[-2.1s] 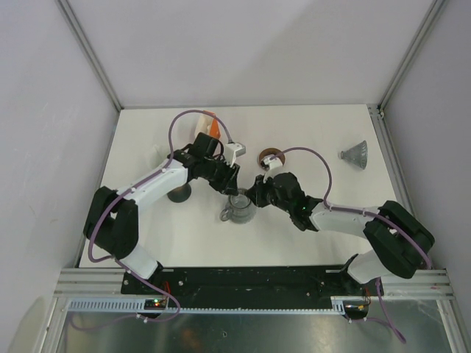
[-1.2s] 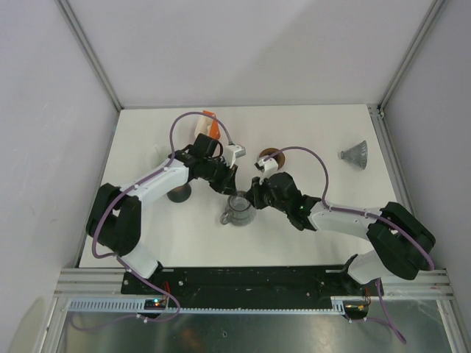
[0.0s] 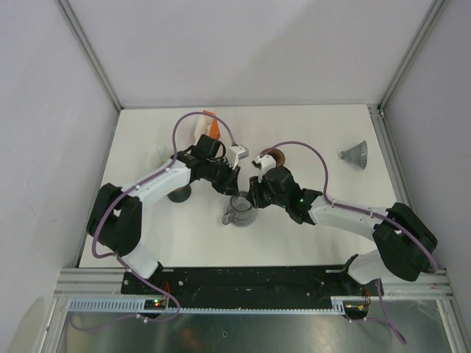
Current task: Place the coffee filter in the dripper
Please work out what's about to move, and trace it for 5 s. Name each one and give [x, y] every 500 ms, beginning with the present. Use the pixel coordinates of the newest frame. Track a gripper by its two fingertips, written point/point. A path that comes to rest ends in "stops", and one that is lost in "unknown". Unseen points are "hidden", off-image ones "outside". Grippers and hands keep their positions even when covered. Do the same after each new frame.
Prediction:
brown wooden ring: [272, 159] [272, 159] [272, 159] [272, 159] [272, 159] [272, 159] [272, 159] [272, 152] [254, 176] [245, 193] [243, 197]
robot's left gripper: [238, 193]/[238, 194] [236, 193]/[239, 195] [236, 183]/[243, 189] [230, 158]/[243, 170] [221, 148]/[236, 160] [217, 146]/[232, 158] [215, 145]/[231, 157] [214, 145]/[230, 157] [212, 144]/[228, 156] [206, 140]/[222, 152] [204, 139]/[221, 151]
robot's right gripper: [247, 197]/[252, 195] [251, 197]/[259, 193] [255, 182]/[275, 174] [277, 152]/[298, 148] [276, 140]/[296, 140] [274, 154]/[291, 152] [276, 159]/[284, 158] [279, 158]/[285, 157] [252, 166]/[258, 162] [247, 194]/[251, 188] [246, 196]/[250, 190]

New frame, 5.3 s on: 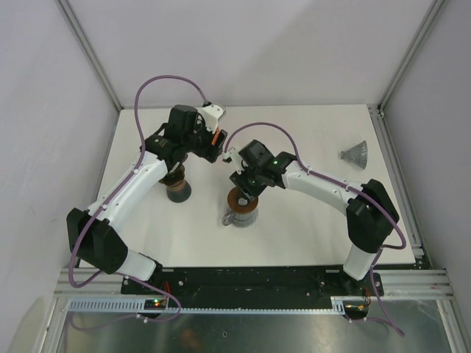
ribbed glass cone dripper: [356, 154] [356, 154] [356, 154] [356, 154] [358, 154] [353, 154] [306, 129] [261, 167] [247, 185] [241, 190] [239, 193]
robot's left gripper: [204, 139]/[221, 151] [204, 139]/[221, 151] [204, 139]/[221, 151] [205, 140]/[222, 151] [205, 140]/[222, 151] [205, 139]/[222, 151] [200, 136]/[217, 148] [189, 131]/[208, 142] stops
robot's right gripper: [244, 197]/[251, 190] [244, 190]/[256, 177] [314, 134]/[341, 133] [359, 142]/[376, 152] [354, 155]/[361, 158] [344, 155]/[344, 155] [301, 143]/[301, 143] [271, 183]/[271, 183] [258, 194]/[258, 194] [252, 198]/[252, 197] [250, 200]/[250, 200]

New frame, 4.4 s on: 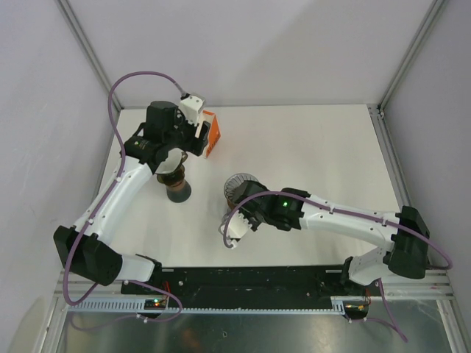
robot's left gripper: [187, 131]/[207, 141] [187, 131]/[207, 141] [187, 131]/[206, 141] [188, 131]/[207, 141] [188, 131]/[207, 141] [188, 129]/[208, 140] [198, 116]/[206, 120] [202, 118]/[207, 120] [205, 126]/[209, 128] stops
robot's right gripper: [253, 197]/[253, 197] [250, 200]/[250, 200] [248, 201]/[248, 200] [252, 206]/[245, 199] [253, 213]/[234, 194] [245, 196]/[241, 166] [258, 160]/[276, 134] [257, 167]/[274, 140] stops

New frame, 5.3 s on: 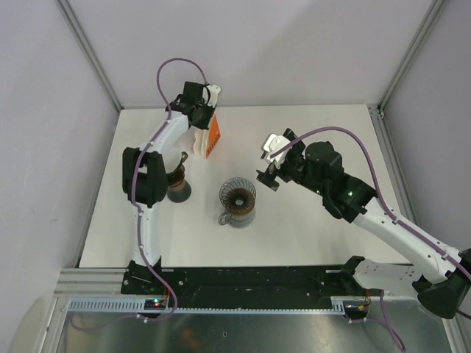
white paper coffee filter: [200, 135] [198, 133] [196, 132] [200, 131] [205, 129] [208, 124] [215, 124] [216, 124] [216, 124] [219, 127] [221, 131]
robot's left gripper: [206, 124]/[206, 124] [199, 111]/[199, 111] [203, 119]/[203, 119] [209, 132]/[209, 132] [205, 120]/[205, 120] [204, 112]/[204, 112] [213, 117]/[213, 117] [211, 116]/[211, 116] [211, 116]/[211, 116] [213, 117]/[213, 117] [214, 122]/[214, 122]
robot's right gripper: [258, 169]/[274, 142] [253, 166]/[272, 140] [245, 162]/[265, 139] [244, 162]/[265, 140] [239, 155]/[262, 137] [216, 142]/[240, 132] [210, 129]/[230, 122] [207, 131]/[228, 122] [211, 127]/[226, 120] [213, 126]/[225, 121] [225, 123]/[235, 120]

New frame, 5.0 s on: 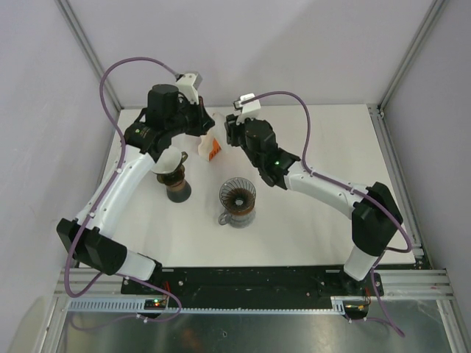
white paper coffee filter: [222, 131] [226, 131] [249, 128] [254, 161] [243, 181] [238, 182] [237, 185] [237, 189] stops
robot's left gripper: [214, 122]/[214, 122] [216, 123]/[216, 123] [201, 119]/[220, 125] [190, 115]/[211, 122] [194, 125]/[213, 132] [188, 127]/[208, 134] [178, 126]/[198, 131] stops
robot's right gripper: [226, 123]/[235, 120] [231, 125]/[231, 125] [256, 118]/[256, 118] [259, 164]/[259, 164] [245, 186]/[245, 186] [240, 185]/[240, 185] [240, 187]/[240, 187] [240, 190]/[240, 190] [240, 193]/[240, 193] [238, 194]/[241, 191] [236, 191]/[245, 183]

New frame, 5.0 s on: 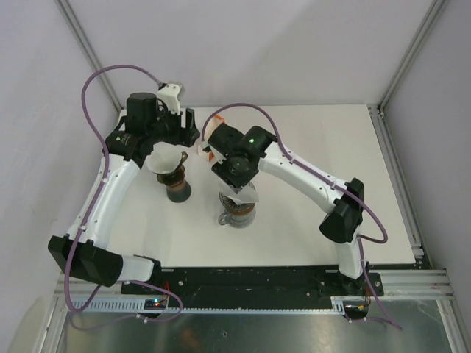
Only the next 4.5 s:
robot's right gripper: [236, 191]/[245, 182] [241, 181]/[251, 171] [242, 179]/[242, 179] [237, 189]/[237, 189] [236, 203]/[236, 203] [239, 204]/[239, 204] [237, 202]/[237, 202] [238, 197]/[238, 197] [234, 191]/[234, 191] [238, 203]/[238, 203]

